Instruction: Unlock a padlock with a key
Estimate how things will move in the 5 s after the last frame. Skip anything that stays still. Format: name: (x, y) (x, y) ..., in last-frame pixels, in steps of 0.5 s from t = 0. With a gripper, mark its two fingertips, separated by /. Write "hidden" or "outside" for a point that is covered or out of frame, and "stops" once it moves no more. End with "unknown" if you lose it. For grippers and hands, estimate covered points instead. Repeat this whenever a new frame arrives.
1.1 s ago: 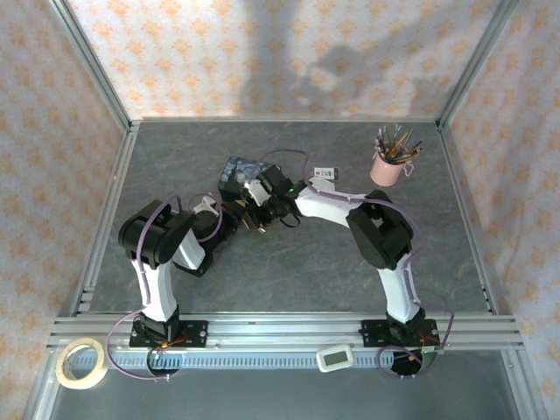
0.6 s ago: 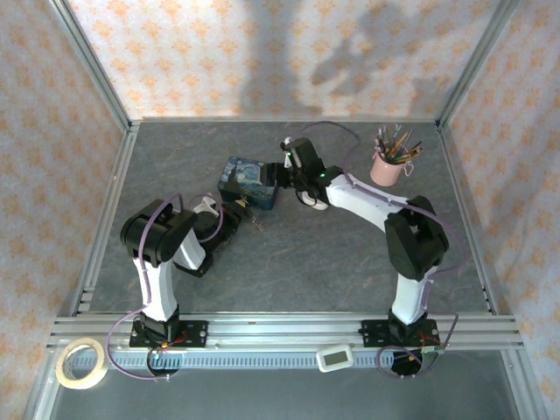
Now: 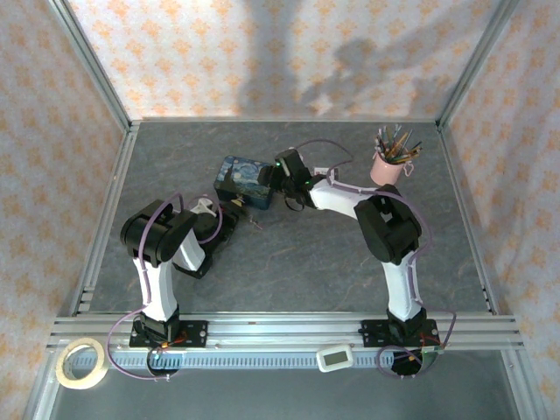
small black padlock: (242, 204) (234, 203) (226, 205) (223, 206) (220, 208) (219, 208) (234, 211) (260, 237) (274, 250) (280, 247) (281, 247)
bunch of silver keys: (254, 222) (246, 217) (239, 216) (236, 216) (233, 216) (230, 215) (243, 222) (264, 247) (273, 258) stops
robot's left gripper: (244, 200)/(244, 200) (234, 200)/(234, 200) (227, 203)/(227, 203) (224, 201)/(224, 201) (222, 202)/(222, 202) (214, 201)/(214, 201) (234, 203)/(234, 203) (268, 224)/(268, 224) (287, 236)/(287, 235) (277, 231)/(291, 230) (188, 183)/(218, 173)
robot's right gripper: (259, 178)/(277, 181) (259, 180)/(274, 184) (260, 179)/(274, 183) (257, 180)/(278, 186) (246, 182)/(261, 188) (251, 179)/(265, 185) (255, 167)/(280, 168) (310, 190)/(341, 191) (367, 190)/(399, 197) (387, 186)/(419, 196) (386, 187)/(417, 194)

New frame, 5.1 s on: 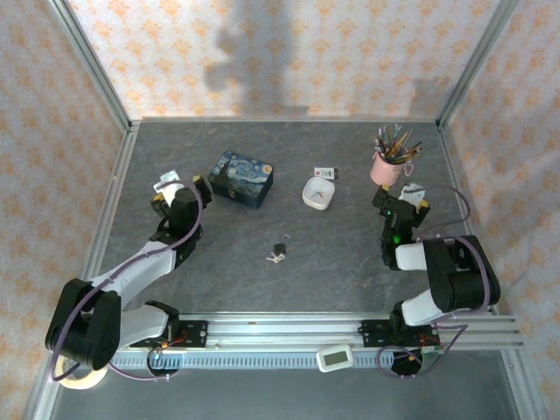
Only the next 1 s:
robot's left gripper: (170, 188)/(200, 175) (153, 201)/(184, 189) (152, 197)/(184, 189)

